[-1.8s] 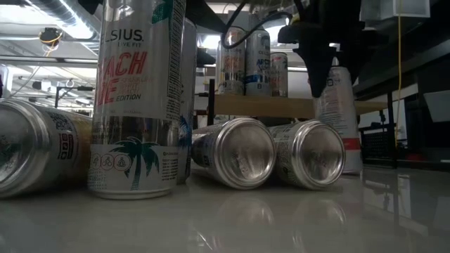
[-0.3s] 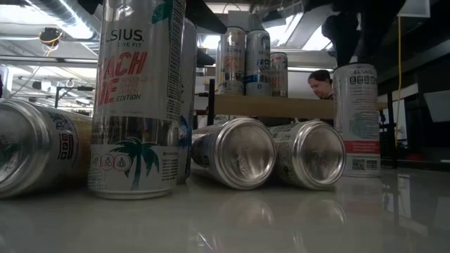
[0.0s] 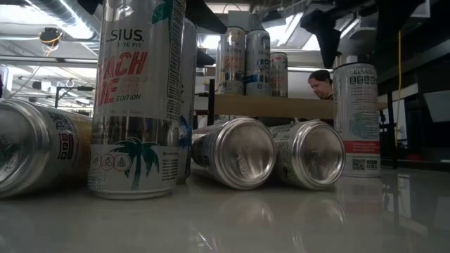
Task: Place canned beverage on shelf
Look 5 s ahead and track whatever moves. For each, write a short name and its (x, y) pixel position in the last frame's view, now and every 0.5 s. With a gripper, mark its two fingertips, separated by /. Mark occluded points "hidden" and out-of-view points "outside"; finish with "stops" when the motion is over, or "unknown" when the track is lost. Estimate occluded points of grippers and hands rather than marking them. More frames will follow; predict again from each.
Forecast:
white Celsius Peach Vibe can: (356, 120) (356, 120) (356, 120) (355, 120) (354, 121) (362, 121) (372, 120) stops
robot's right gripper: (376, 58)/(329, 69) (382, 60)/(324, 68) (388, 80)/(329, 85) (374, 90)/(325, 91) (365, 89)/(337, 91) (366, 88)/(371, 92) (363, 89)/(380, 91) (363, 89)/(380, 91) (359, 89)/(380, 92) (344, 68)/(356, 77) (367, 55)/(342, 63)

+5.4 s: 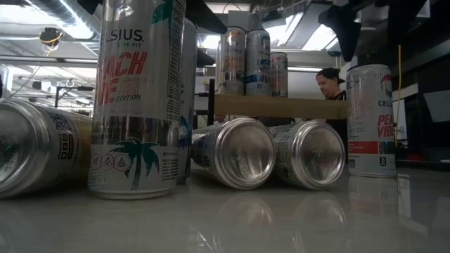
white Celsius Peach Vibe can: (372, 120) (372, 120) (372, 120) (372, 120) (370, 118) (360, 96) (335, 48) (308, 46) (300, 65) (295, 68) (298, 77)
robot's right gripper: (390, 50)/(349, 62) (397, 69)/(350, 79) (397, 86)/(349, 93) (396, 93)/(347, 98) (385, 94)/(349, 97) (376, 70)/(347, 77) (340, 13)/(327, 30) (313, 31)/(310, 38) (303, 56)/(301, 60) stops

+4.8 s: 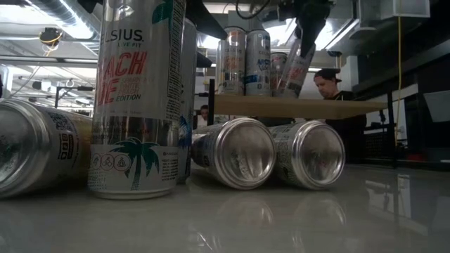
white Celsius Peach Vibe can: (294, 69) (303, 90) (304, 89) (304, 89) (304, 89) (304, 89) (304, 89) (304, 89) (304, 89) (303, 89) (301, 90)
robot's right gripper: (302, 57)/(300, 61) (303, 58)/(300, 62) (310, 48)/(309, 54) (301, 57)/(303, 65) (301, 68)/(304, 70) (332, 55)/(335, 59) (338, 70)/(342, 75) (332, 80)/(336, 82) (330, 79)/(335, 80) (319, 84)/(325, 84) (312, 91)/(317, 93)

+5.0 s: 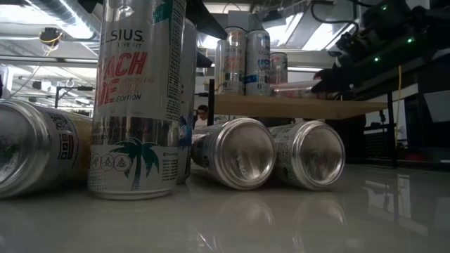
white Celsius Peach Vibe can: (301, 90) (301, 90) (301, 90) (301, 89) (301, 86) (301, 85) (304, 67) (310, 69) (315, 71) (312, 70) (308, 69)
robot's right gripper: (312, 91)/(317, 93) (312, 97)/(317, 99) (307, 96)/(313, 98) (306, 96)/(311, 98) (308, 89)/(312, 91) (314, 83)/(318, 86) (319, 53)/(324, 57) (325, 54)/(330, 59) (324, 57)/(329, 63) (320, 50)/(326, 56) (314, 53)/(320, 59)

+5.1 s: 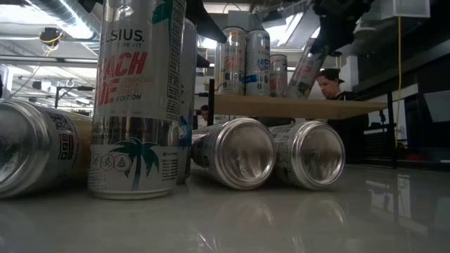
white Celsius Peach Vibe can: (307, 69) (297, 67) (288, 67) (297, 67) (303, 67) stops
robot's right gripper: (311, 52)/(317, 58) (300, 49)/(306, 56) (292, 52)/(296, 59) (299, 48)/(302, 55) (306, 50)/(309, 56) (306, 50)/(309, 56) (306, 50)/(309, 56) (305, 49)/(309, 57) (304, 48)/(308, 57) (326, 30)/(329, 41) (339, 42)/(350, 57)

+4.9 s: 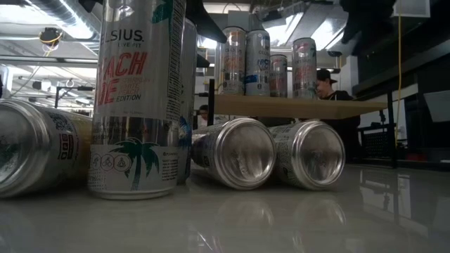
white Celsius Peach Vibe can: (304, 69) (303, 69) (302, 69) (301, 69) (290, 69) (288, 69) (288, 69) (288, 69) (288, 69) (288, 69) (284, 71)
robot's right gripper: (342, 44)/(352, 55) (320, 61)/(331, 74) (307, 82)/(320, 86) (292, 84)/(307, 87) (280, 87)/(295, 89) (279, 78)/(294, 82) (289, 62)/(301, 70) (297, 65)/(308, 77) (284, 70)/(295, 81) (283, 74)/(297, 82) (279, 72)/(294, 80)

